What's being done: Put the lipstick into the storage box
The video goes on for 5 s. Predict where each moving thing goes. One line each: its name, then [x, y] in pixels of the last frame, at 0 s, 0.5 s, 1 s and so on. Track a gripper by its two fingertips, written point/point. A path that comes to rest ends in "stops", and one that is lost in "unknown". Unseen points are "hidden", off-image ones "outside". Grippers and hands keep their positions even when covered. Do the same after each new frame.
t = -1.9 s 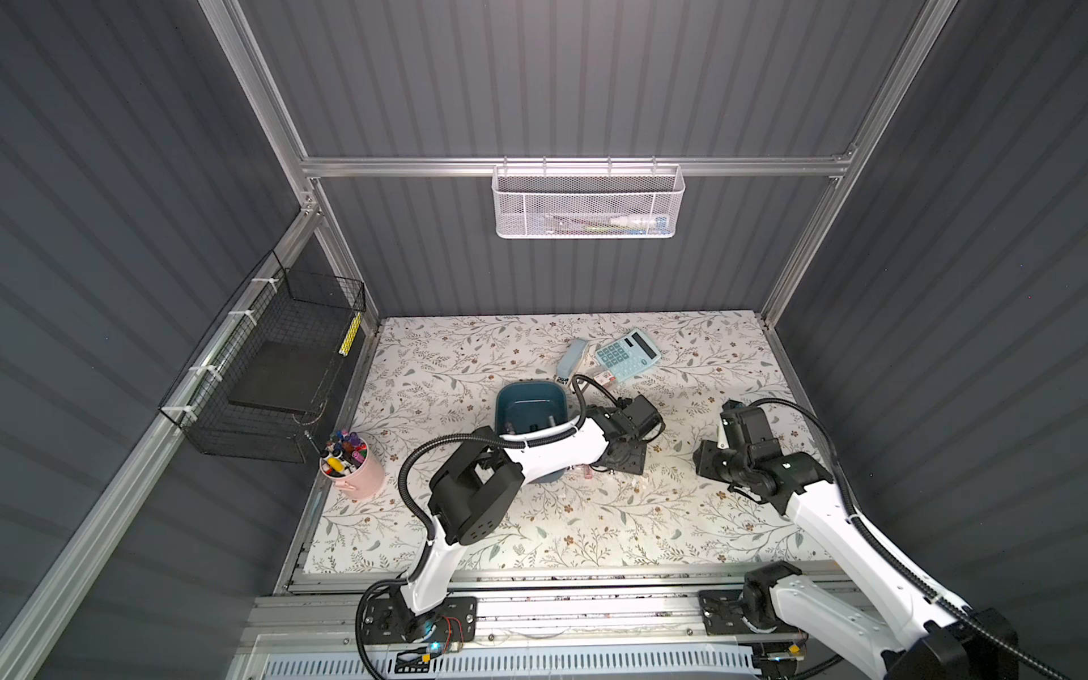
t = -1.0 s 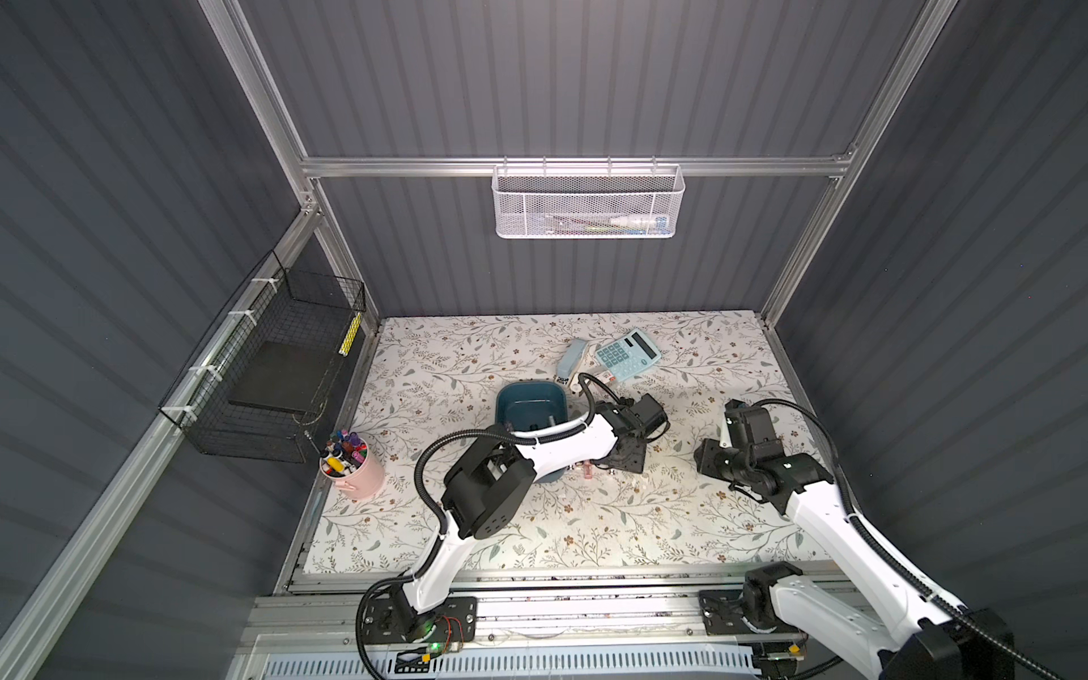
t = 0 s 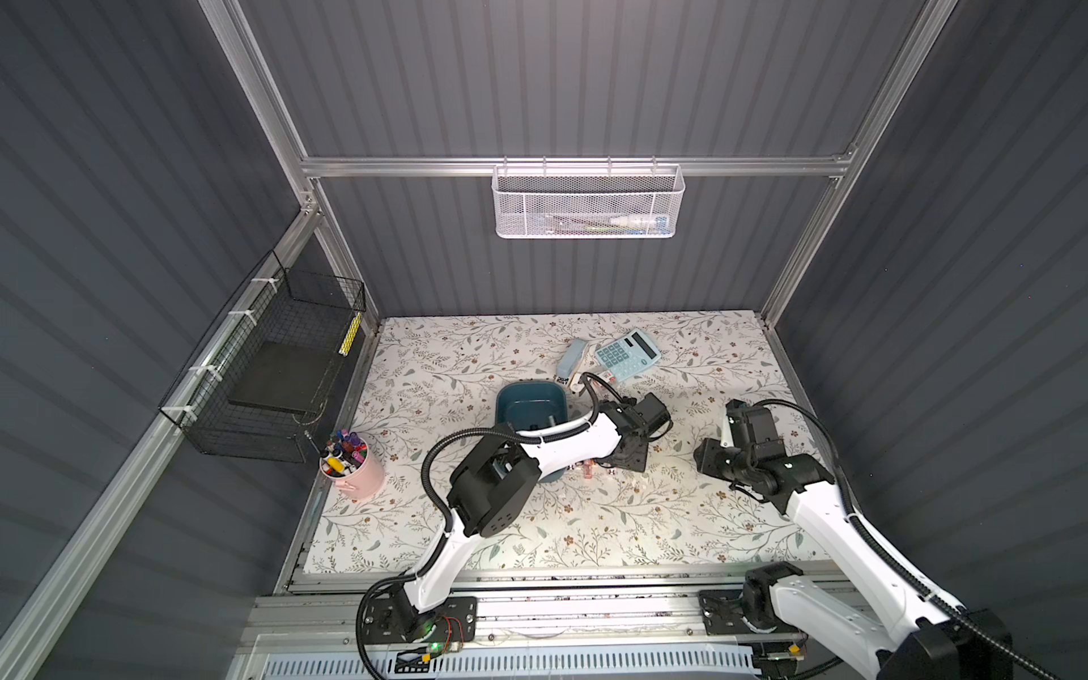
robot's left gripper: [609, 456]/[635, 462] [611, 460]/[633, 464] [617, 460]/[625, 462] [624, 437]/[632, 438] [548, 396]/[556, 397] [515, 407]/[523, 406] [519, 412]/[526, 412] [511, 416]/[531, 416] [499, 395]/[537, 391] [474, 412]/[518, 407] [467, 415]/[512, 410]
robot's right gripper: [695, 450]/[710, 454] [694, 450]/[710, 455] [695, 450]/[710, 455] [695, 450]/[710, 455] [693, 449]/[708, 453] [681, 439]/[696, 443] [673, 432]/[687, 435] [668, 428]/[683, 431] [630, 428]/[646, 428] [602, 431]/[618, 430] [599, 442]/[614, 441]

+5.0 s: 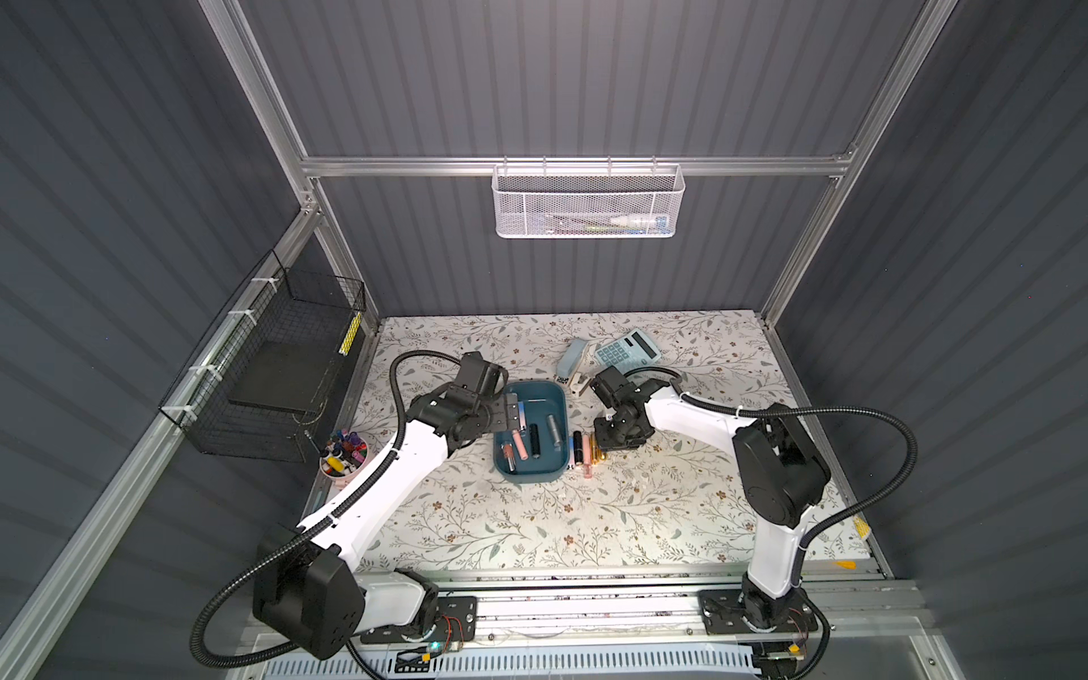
gold lipstick: [604, 445] [605, 445] [608, 445] [610, 445] [613, 434] [586, 423] [551, 413] [547, 428] stops
robot's left gripper: [467, 415]/[512, 410] [465, 418]/[510, 414] [462, 419]/[508, 414] [459, 423]/[505, 418] [456, 425]/[502, 419] [449, 431]/[496, 424] [448, 433]/[494, 426] [449, 434]/[496, 428] [459, 436]/[504, 428] [508, 443]/[551, 437] [503, 431]/[547, 424]
robot's right gripper: [599, 442]/[614, 441] [597, 444]/[612, 443] [597, 441]/[610, 440] [601, 442]/[610, 441] [607, 430]/[616, 429] [573, 400]/[582, 398] [538, 406]/[548, 404] [533, 417]/[542, 414] [572, 400]/[582, 398] [620, 455]/[631, 453] [601, 447]/[618, 444]

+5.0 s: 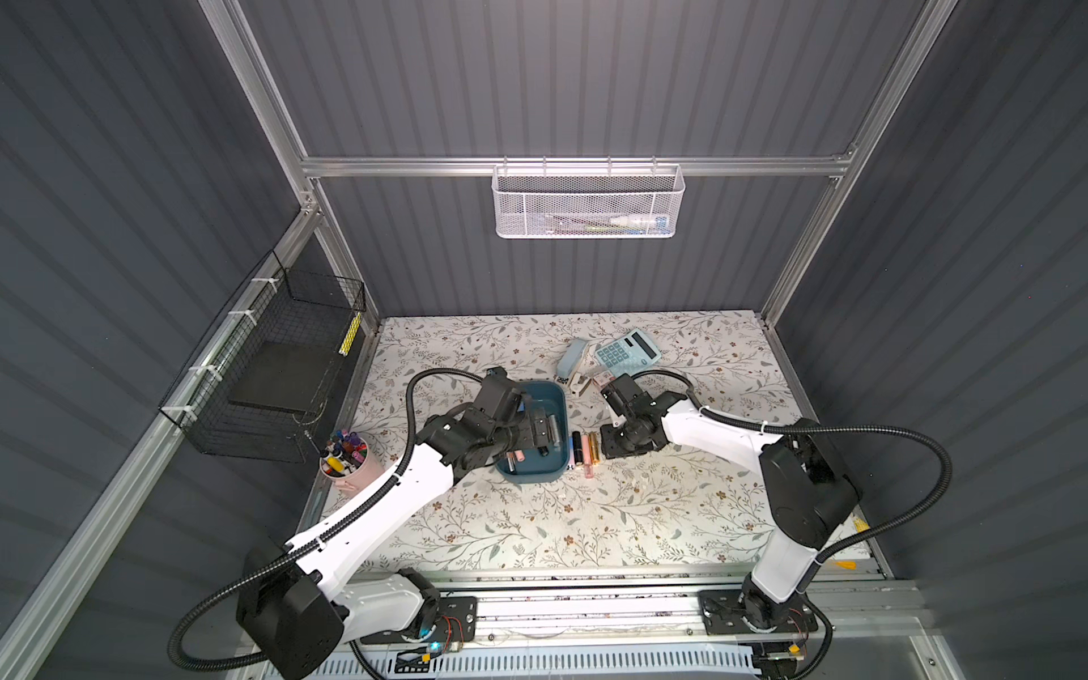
gold lipstick: [595, 447] [595, 447] [598, 447] [602, 446] [609, 439] [585, 434] [562, 430] [539, 425] stops
robot's left gripper: [503, 431]/[547, 424] [491, 432]/[536, 424] [486, 431]/[532, 424] [482, 432]/[528, 426] [475, 435]/[522, 428] [464, 440]/[511, 432] [450, 444]/[499, 436] stops
robot's right gripper: [601, 447]/[618, 444] [587, 440]/[600, 438] [589, 446]/[600, 444] [592, 444]/[599, 443] [601, 435]/[608, 433] [569, 408]/[577, 406] [532, 419]/[539, 416] [523, 422]/[530, 419] [528, 410]/[535, 408] [529, 415]/[540, 412] [556, 408]/[569, 403]

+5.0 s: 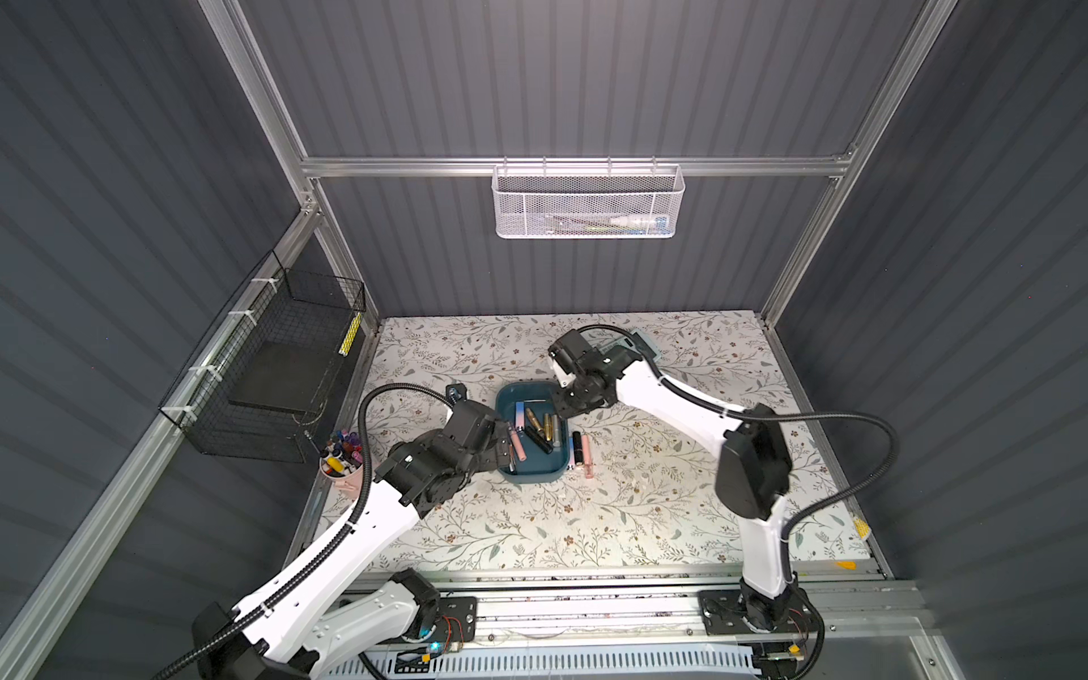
pink lip gloss tube: [587, 454] [587, 454] [588, 454] [590, 454] [595, 455] [600, 456] [607, 452] [588, 425] [529, 432] [529, 439] [529, 443]
robot's right gripper: [552, 408]/[565, 404] [604, 475]/[617, 471] [587, 463]/[599, 460] [583, 452]/[595, 448] [586, 452]/[597, 449] [590, 449]/[596, 448] [599, 444]/[605, 443] [576, 418]/[583, 416] [524, 419]/[530, 417] [508, 425]/[515, 422] [527, 422]/[538, 418]

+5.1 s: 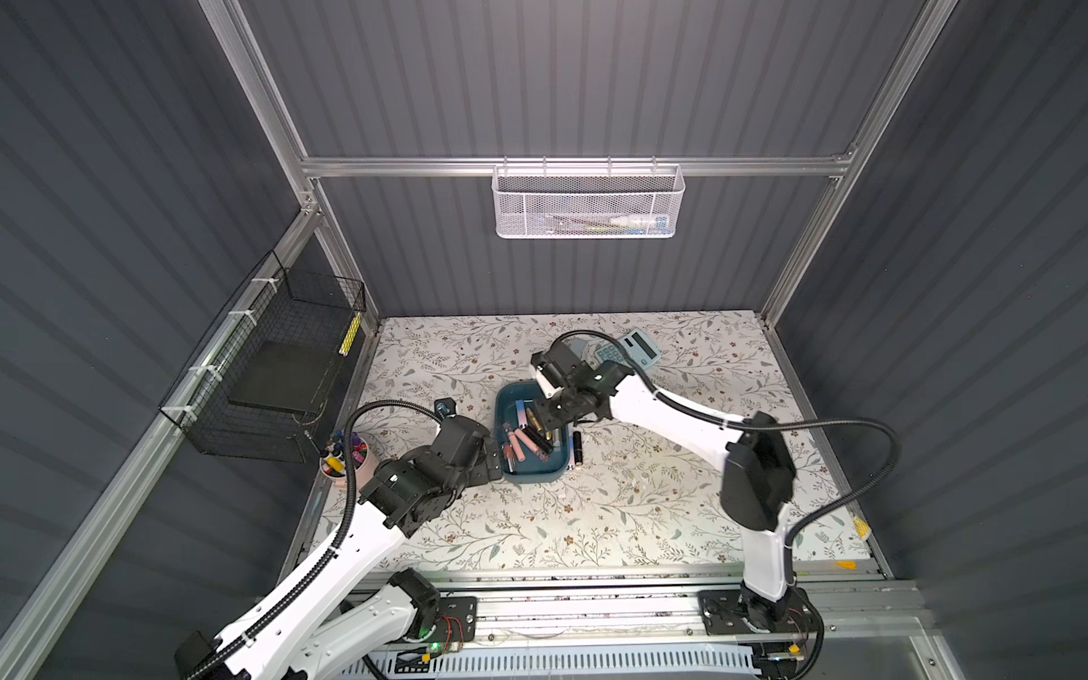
black lipstick: [578, 447] [578, 447] [578, 447] [578, 447] [583, 449] [589, 439] [570, 425] [533, 422] stops
robot's left gripper: [444, 460]/[493, 452] [452, 460]/[500, 452] [454, 460]/[502, 452] [454, 457]/[502, 449] [452, 457]/[501, 449] [453, 457]/[501, 449] [468, 456]/[513, 450] [479, 456]/[521, 452] [486, 455]/[527, 453] [478, 452]/[521, 448] [489, 444]/[519, 441]
robot's right gripper: [535, 417]/[546, 412] [596, 457]/[608, 453] [589, 452]/[601, 450] [577, 443]/[588, 441] [574, 444]/[584, 443] [589, 444]/[597, 443] [567, 402]/[574, 401] [524, 412]/[532, 410] [520, 413]/[534, 408] [626, 387]/[642, 387] [640, 423]/[654, 423]

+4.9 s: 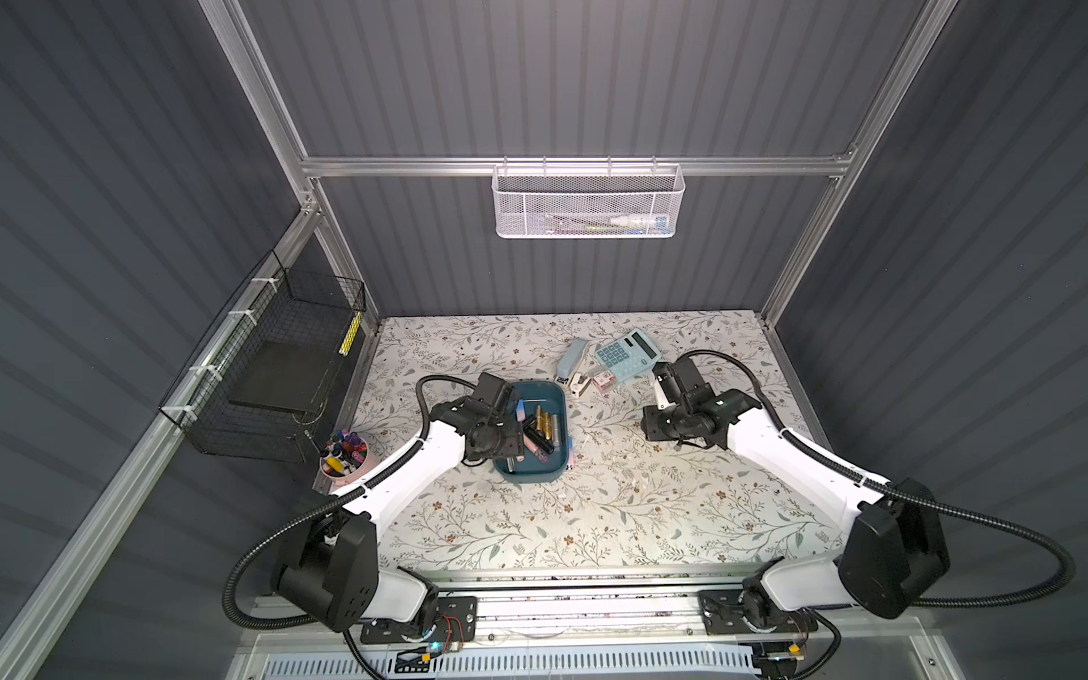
teal storage box: [532, 430] [530, 430] [523, 428] [518, 427] [517, 427] [517, 427] [517, 427] [514, 426] stops
blue and pink lipstick: [520, 415] [520, 415] [512, 412] [506, 410] hidden [505, 410] stops
gold lipstick: [547, 428] [546, 427] [538, 424] [532, 423] [530, 423] hidden hidden [527, 420] [524, 419] [522, 418] hidden
gold lipstick: [539, 418] [539, 418] [530, 417] [525, 416] hidden hidden [524, 416] [522, 415] [518, 414] [515, 413] hidden
black lipstick: [530, 428] [530, 428] [523, 427] [518, 425] [517, 425] hidden [517, 425] [514, 424] [510, 422] [508, 420] hidden
robot's left gripper: [490, 447]/[520, 444] [491, 449]/[514, 447] [489, 442]/[492, 441] [467, 446]/[491, 441] [469, 409]/[510, 402] [561, 447]/[596, 449] [565, 456]/[598, 457] [559, 457]/[592, 458] [554, 458]/[586, 458] [564, 456]/[576, 456] [579, 449]/[586, 448]
robot's right gripper: [641, 423]/[654, 422] [636, 423]/[649, 422] [634, 425]/[646, 424] [630, 424]/[643, 423] [636, 420]/[648, 420] [672, 430]/[686, 431] stops

